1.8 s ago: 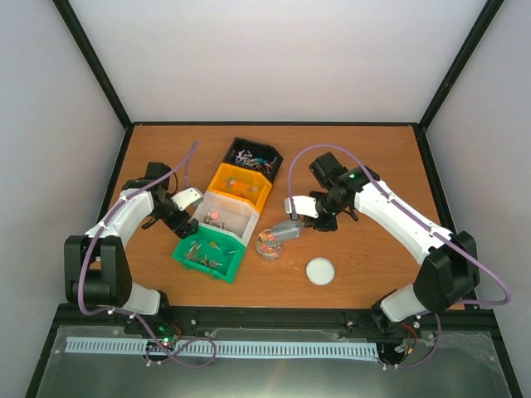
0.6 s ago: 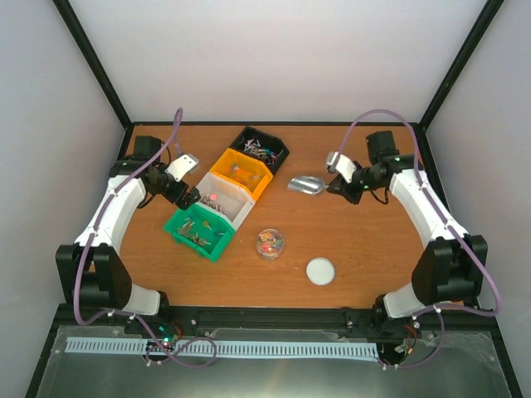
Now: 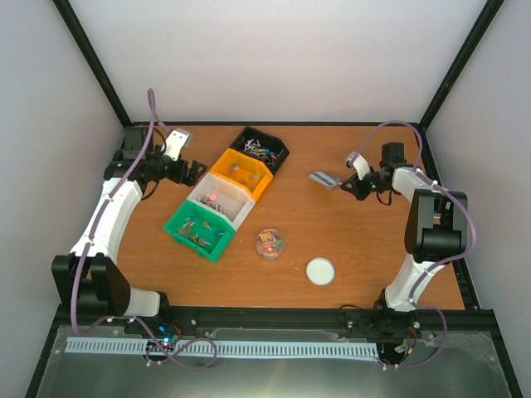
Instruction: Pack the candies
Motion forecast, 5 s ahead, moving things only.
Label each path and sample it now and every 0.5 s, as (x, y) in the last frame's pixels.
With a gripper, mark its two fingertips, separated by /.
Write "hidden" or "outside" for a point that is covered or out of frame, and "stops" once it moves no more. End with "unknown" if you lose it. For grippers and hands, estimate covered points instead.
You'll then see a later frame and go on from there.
round metal lid: (320, 271) (320, 271) (320, 271) (320, 271) (320, 271) (320, 269) (318, 260) (306, 227) (299, 225) (297, 224) (297, 221)
robot's left gripper: (180, 157)/(206, 168) (186, 160)/(209, 171) (184, 161)/(209, 171) (192, 169)/(213, 182) (208, 181)/(225, 199) (211, 187)/(227, 204) (226, 195)/(238, 216) (248, 183)/(252, 214) (270, 198)/(260, 226) (275, 201)/(266, 229) (291, 196)/(279, 222)
robot's right gripper: (342, 187)/(343, 186) (343, 194)/(347, 190) (342, 202)/(353, 189) (342, 205)/(352, 187) (326, 254)/(329, 240) (321, 261)/(323, 252) (321, 253)/(322, 253) (308, 216)/(308, 216) (299, 217)/(299, 217) (296, 213)/(296, 213) (293, 210)/(293, 210)

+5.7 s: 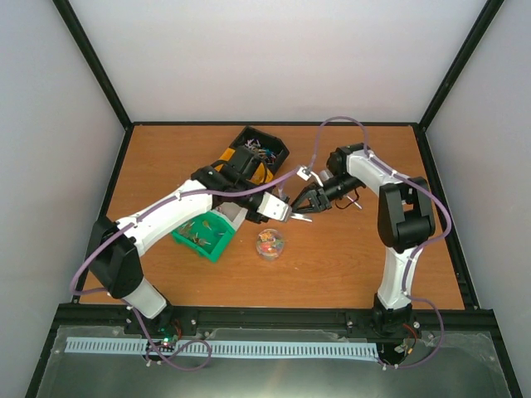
round metal lid: (299, 218) (299, 212) (300, 206) (294, 205) (288, 203) (283, 201) (282, 201) (281, 201) (278, 207) (272, 226) (269, 239)
robot's left gripper: (289, 215)/(288, 219) (287, 203)/(286, 206) (290, 205)/(290, 207) (277, 191)/(276, 202) (273, 179)/(278, 211) (275, 184)/(277, 217) (274, 186)/(275, 216) (274, 185)/(275, 216) (273, 195)/(273, 224) (267, 218)/(266, 244) (264, 229)/(263, 253)
robot's right gripper: (292, 211)/(291, 209) (314, 199)/(317, 184) (305, 209)/(305, 198) (299, 200)/(299, 198) (291, 190)/(292, 190) (281, 199)/(281, 199) (280, 199)/(281, 199) (280, 199)/(281, 199) (279, 203)/(283, 203) (285, 217)/(292, 213) (286, 228)/(292, 225)

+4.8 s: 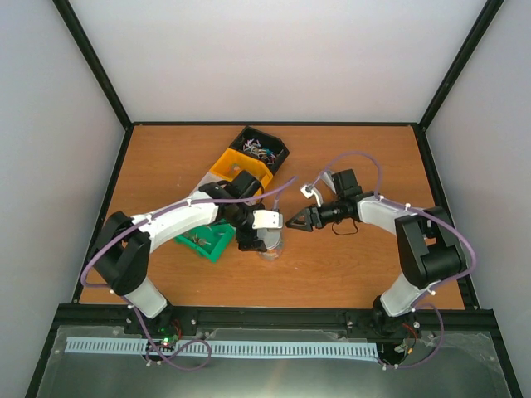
robot's left gripper: (265, 224)/(265, 250) (266, 229)/(266, 254) (269, 230)/(269, 254) (270, 230)/(270, 255) (267, 228)/(269, 256) (266, 226)/(269, 245) (269, 232)/(270, 246) (268, 232)/(269, 244) (263, 233)/(264, 244) (262, 227)/(264, 248) (251, 187)/(262, 216)
robot's right gripper: (287, 225)/(293, 221) (285, 233)/(290, 230) (282, 238)/(287, 236) (280, 239)/(285, 236) (280, 239)/(286, 235) (278, 236)/(284, 232) (279, 238)/(283, 235) (278, 237)/(283, 234) (273, 231)/(279, 227) (274, 230)/(282, 221) (288, 180)/(303, 161)

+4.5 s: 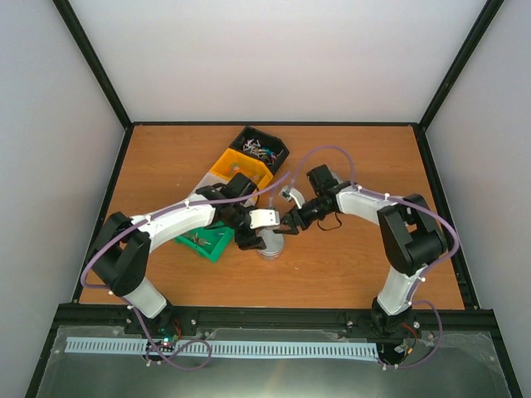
robot's left gripper: (262, 228)/(264, 247) (251, 187)/(261, 217) (249, 200)/(259, 227) (250, 203)/(260, 230) (253, 211)/(258, 236) (256, 240)/(255, 260) (264, 239)/(263, 251) (266, 235)/(265, 244) (264, 240)/(263, 252) (265, 240)/(264, 249) (262, 239)/(262, 245)
robot's right gripper: (274, 231)/(282, 223) (288, 181)/(303, 162) (287, 228)/(296, 208) (283, 255)/(291, 231) (273, 262)/(281, 236) (267, 259)/(273, 236) (266, 257)/(273, 236) (265, 256)/(271, 236) stops

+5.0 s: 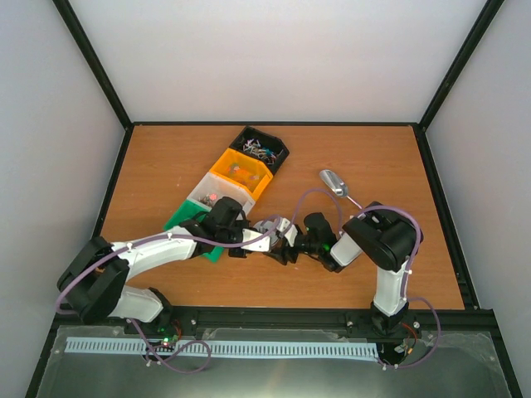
robot's left gripper: (262, 238)/(261, 244) (250, 231)/(250, 237) (259, 236)/(258, 250) (266, 237)/(266, 246) (259, 235)/(258, 241) (242, 228)/(242, 234) (244, 231)/(244, 238) (251, 234)/(250, 244) (263, 234)/(263, 246) (263, 237)/(262, 246) (257, 237)/(256, 244)

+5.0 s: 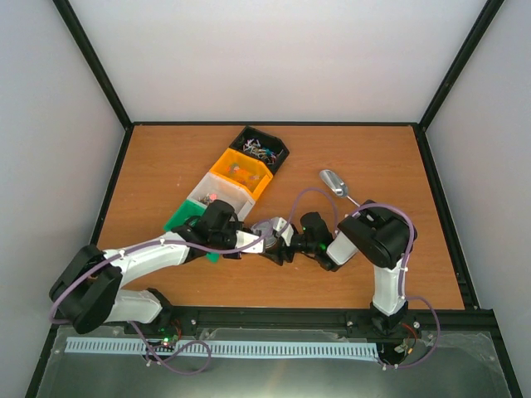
robot's left gripper: (256, 237)/(256, 244) (246, 233)/(247, 247) (266, 234)/(266, 252) (263, 239)/(263, 247) (252, 233)/(252, 241) (248, 228)/(249, 242) (267, 238)/(266, 250) (258, 238)/(259, 246) (242, 230)/(243, 240) (265, 236)/(265, 252) (262, 238)/(262, 246)

